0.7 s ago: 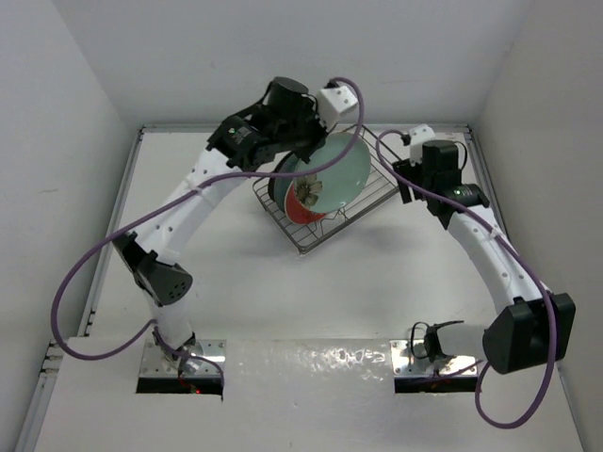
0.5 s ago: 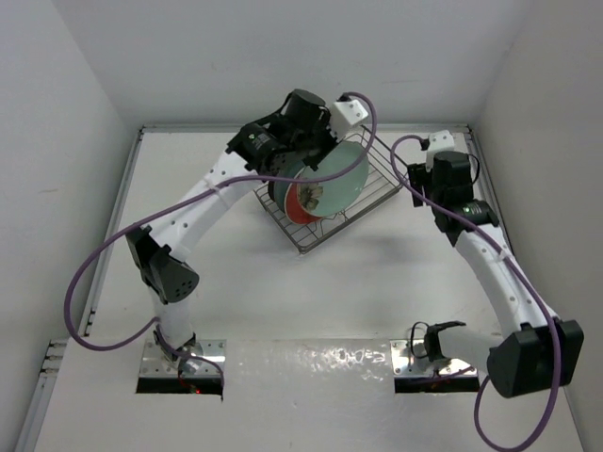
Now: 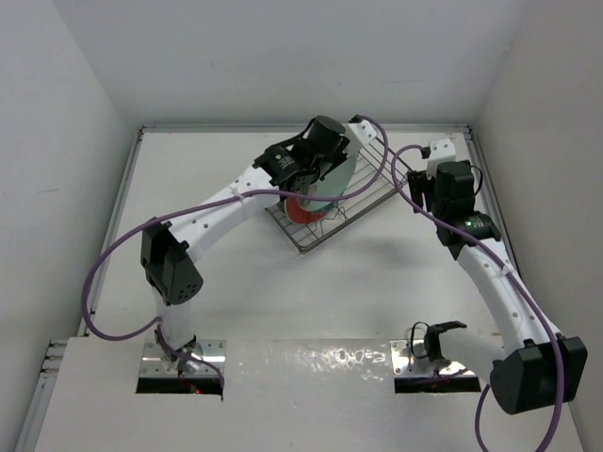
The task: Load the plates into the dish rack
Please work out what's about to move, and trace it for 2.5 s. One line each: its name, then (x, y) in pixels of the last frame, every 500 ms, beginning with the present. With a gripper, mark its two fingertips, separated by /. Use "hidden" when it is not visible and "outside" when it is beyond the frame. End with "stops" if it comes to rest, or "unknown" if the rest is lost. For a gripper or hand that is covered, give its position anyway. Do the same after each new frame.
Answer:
light green plate with flower: (327, 180) (324, 189) (322, 199) stops
robot's left gripper: (322, 152)/(322, 152) (320, 168)/(320, 168) (319, 176)/(322, 180) (317, 101)/(341, 123) (150, 182)/(178, 185) (158, 226)/(186, 229)
robot's right gripper: (423, 191)/(455, 185) (419, 192)/(450, 185) (415, 196)/(446, 188) (414, 198)/(448, 193) (439, 224)/(471, 237) (448, 225)/(478, 243)

